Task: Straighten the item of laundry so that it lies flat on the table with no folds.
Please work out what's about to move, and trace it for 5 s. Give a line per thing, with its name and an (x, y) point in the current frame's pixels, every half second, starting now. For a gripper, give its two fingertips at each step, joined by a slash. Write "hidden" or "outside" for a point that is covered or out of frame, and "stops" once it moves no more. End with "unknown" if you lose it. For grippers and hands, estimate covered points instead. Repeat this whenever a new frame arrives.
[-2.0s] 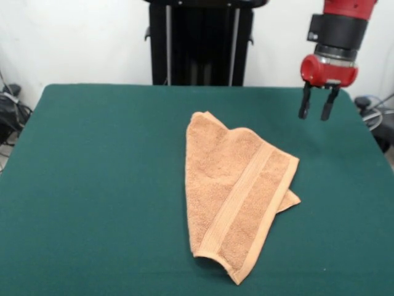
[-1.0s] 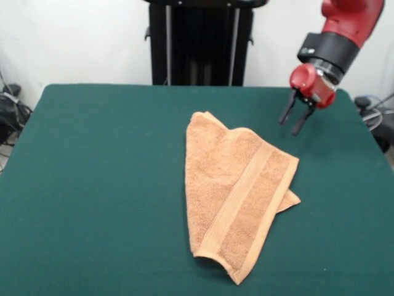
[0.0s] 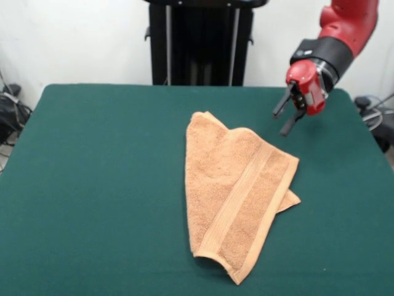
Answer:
gripper: (283, 133)/(278, 120) (275, 136)/(271, 124) (279, 146)/(273, 135) (284, 161)/(277, 150) (285, 170)/(277, 160) (285, 169)/(277, 161) (287, 169)/(278, 161) (288, 169)/(279, 161) (288, 169)/(280, 161) (293, 169)/(284, 161) (293, 169)/(285, 160)

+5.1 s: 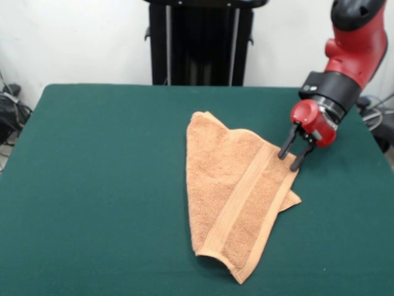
gripper: (293, 169)/(284, 160) (294, 169)/(285, 160) (307, 170)/(299, 161) (308, 170)/(299, 161) (308, 172)/(298, 163) (310, 181)/(297, 173) (310, 183)/(296, 178) stops

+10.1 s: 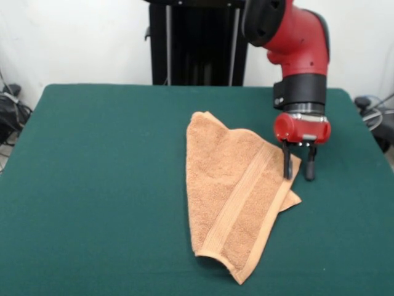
gripper: (310, 177)/(295, 177) (308, 168)/(293, 168) (304, 159)/(289, 159) (304, 157)/(290, 157) (300, 157)/(285, 157) (294, 157)/(279, 157) (290, 158)/(276, 160) (290, 159)/(276, 163) (290, 160)/(277, 165) (290, 161)/(280, 165) (290, 161)/(280, 165)

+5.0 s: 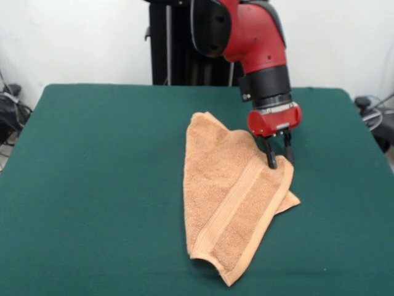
gripper: (290, 161)/(280, 165) (290, 162)/(280, 166) (290, 162)/(280, 166) (290, 162)/(280, 166) (288, 164)/(282, 166) (285, 166)/(285, 166) (289, 166)/(278, 170) (291, 166)/(275, 171) (291, 167)/(275, 171) (290, 168)/(279, 171) (285, 170)/(284, 170)

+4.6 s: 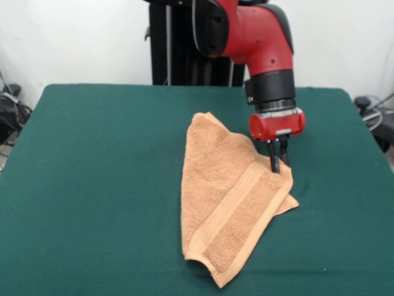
gripper: (285, 170)/(284, 170) (285, 169)/(284, 170) (283, 164)/(281, 164) (276, 155)/(275, 155) (227, 157)/(226, 157) (200, 167)/(198, 167) (201, 176)/(200, 176) (200, 177)/(199, 177) (200, 176)/(199, 177) (200, 176)/(199, 176) (202, 173)/(201, 174)

